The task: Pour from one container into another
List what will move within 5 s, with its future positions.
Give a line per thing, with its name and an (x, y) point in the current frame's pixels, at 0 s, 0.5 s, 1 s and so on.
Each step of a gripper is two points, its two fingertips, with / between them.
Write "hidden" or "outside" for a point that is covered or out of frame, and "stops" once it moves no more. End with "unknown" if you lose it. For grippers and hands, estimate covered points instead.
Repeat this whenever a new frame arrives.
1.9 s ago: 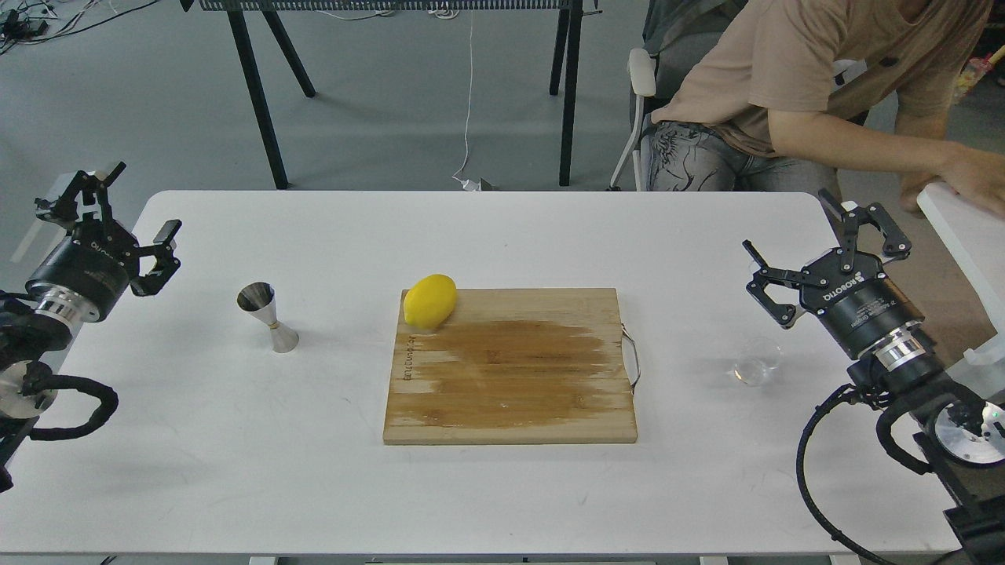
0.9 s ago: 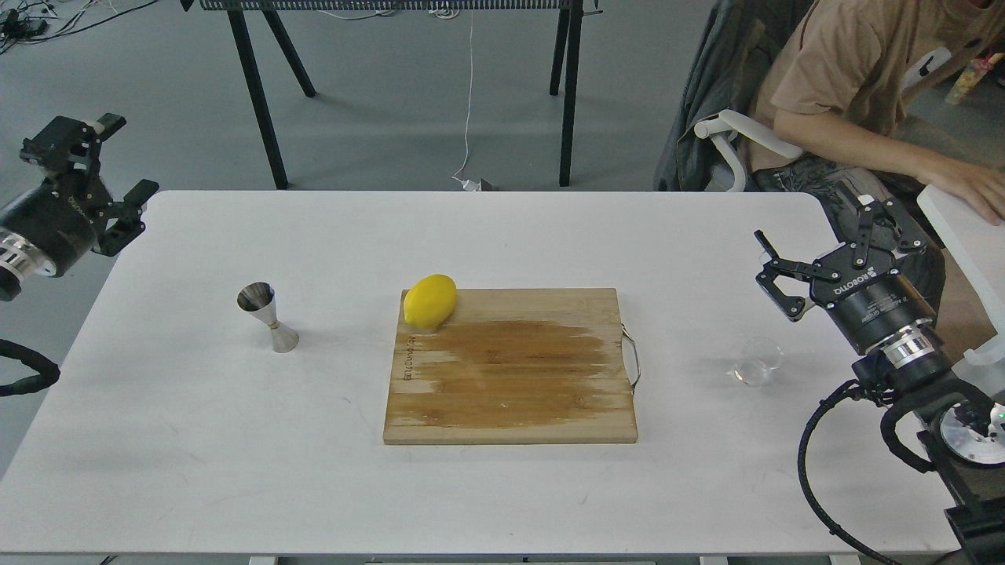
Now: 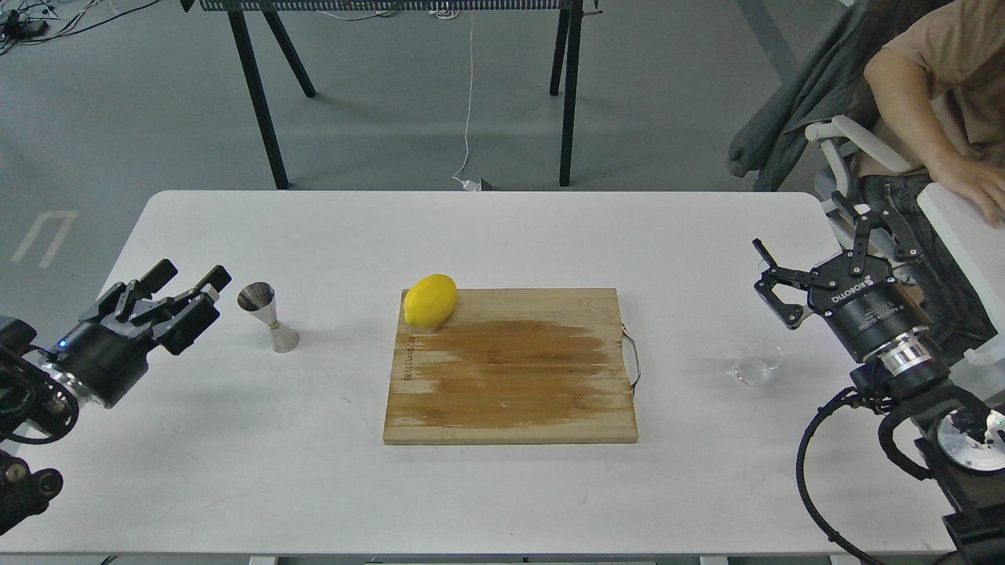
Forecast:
steel jigger: (269, 317) (269, 317) (269, 317) (269, 317) (269, 317) (289, 282) (318, 231) (481, 240) (506, 308) (495, 328) (494, 337)
robot's left gripper: (224, 269)/(174, 261) (248, 356)/(197, 352) (275, 341)/(226, 338) (297, 322)/(248, 321) (312, 310)/(271, 310) (295, 309)/(292, 309) (339, 223)/(337, 223) (541, 240)/(539, 238) (530, 310)/(528, 308) (519, 334)/(513, 331) (522, 339)/(500, 325)

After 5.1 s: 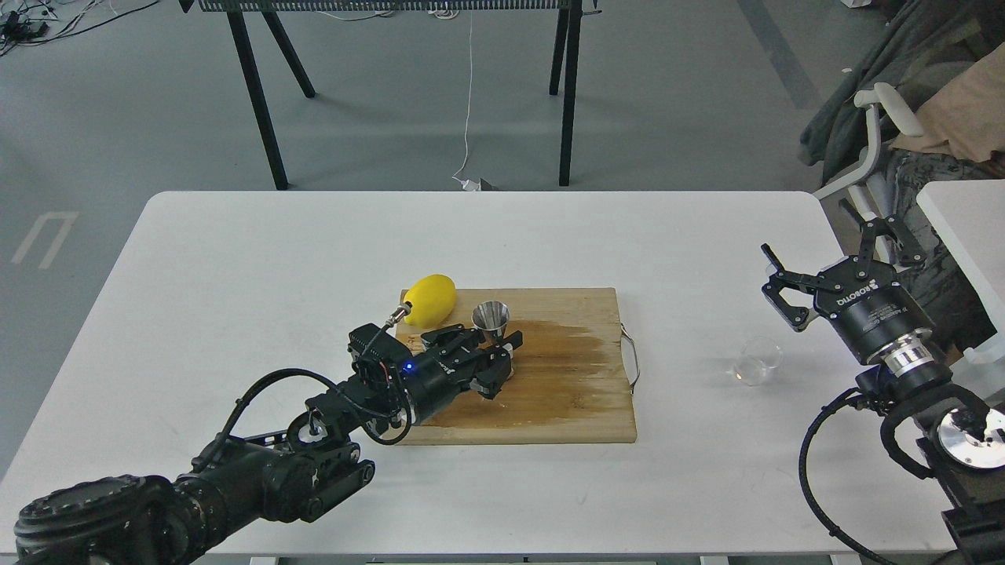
robot's left gripper: (523, 340)/(499, 326) (534, 348)/(496, 323) (530, 358)/(487, 333) (535, 370)/(492, 344) (514, 362)/(470, 338) (487, 360)/(444, 339) (341, 310)/(304, 318) (209, 207)/(230, 261) (161, 190)/(204, 244) (165, 203)/(207, 257) (165, 205)/(207, 259)
robot's right gripper: (843, 201)/(771, 240) (843, 200)/(771, 240) (843, 201)/(771, 241) (843, 202)/(770, 241) (843, 201)/(770, 241) (842, 202)/(770, 241) (840, 189)/(767, 229) (837, 203)/(762, 226) (878, 332)/(806, 337) (849, 375)/(783, 379) (816, 377)/(755, 383)

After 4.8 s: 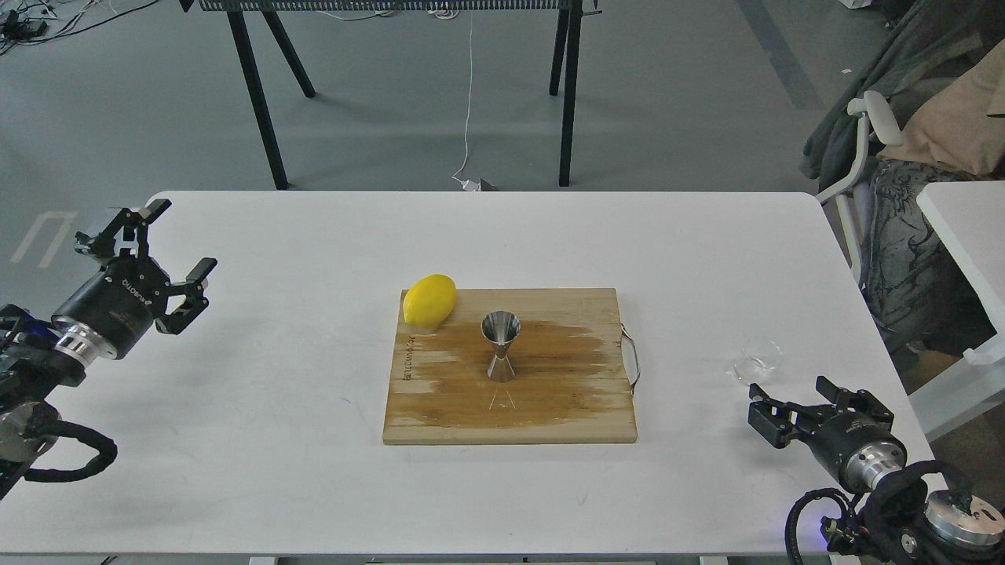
small clear glass cup: (757, 364) (757, 364) (757, 364) (757, 364) (757, 364) (754, 361) (750, 350) (708, 255) (596, 239) (530, 264) (519, 281)
robot's right gripper: (821, 378)/(759, 384) (797, 365)/(738, 373) (787, 358)/(733, 366) (782, 355)/(730, 362) (775, 354)/(730, 359) (765, 353)/(733, 357) (756, 347)/(732, 350) (731, 236)/(708, 246) (574, 201)/(563, 226) (518, 235)/(516, 259) (508, 258)/(510, 281)

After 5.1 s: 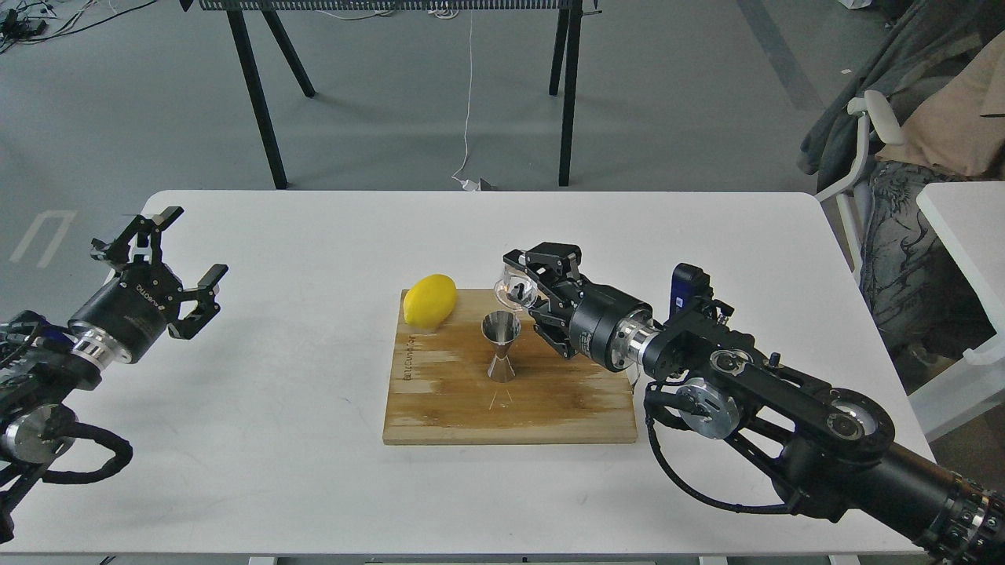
small clear glass cup: (518, 284) (509, 284) (508, 287) (510, 290) (504, 289) (505, 284) (500, 286) (496, 286) (498, 281) (494, 280) (496, 262)
robot's right gripper: (507, 259)/(509, 282) (500, 256)/(504, 277) (502, 261)/(508, 281) (498, 268)/(505, 288) (491, 268)/(500, 287) (492, 261)/(501, 279) (487, 267)/(497, 284) (481, 268)/(492, 283) (480, 265)/(493, 280) (478, 259)/(492, 273) (477, 255)/(491, 269)

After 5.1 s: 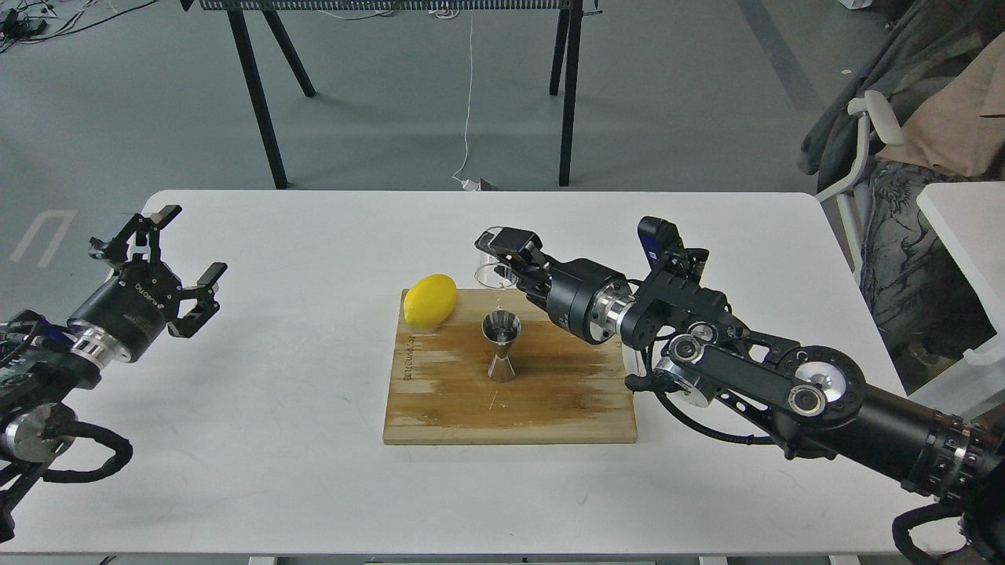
small clear glass cup: (496, 259) (550, 215) (744, 302) (781, 357) (775, 359) (759, 355) (755, 359) stops
robot's right gripper: (480, 245)/(492, 261) (554, 190)/(537, 212) (777, 282)/(754, 286) (791, 355)/(767, 356) (787, 350)/(759, 351) (775, 347)/(733, 351) (784, 355)/(728, 359) (785, 355)/(727, 360) (785, 354)/(726, 359) (785, 355)/(725, 360) (775, 357)/(717, 364)

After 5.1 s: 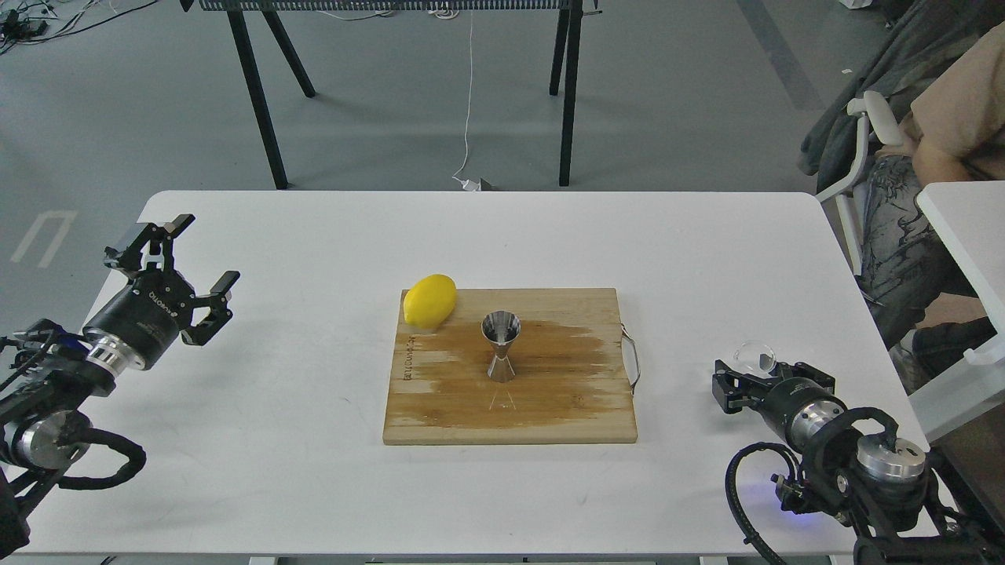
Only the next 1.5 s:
robot's right gripper: (775, 357)/(717, 364) (778, 352)/(718, 359) (800, 325)/(737, 336) (851, 185)/(773, 215)

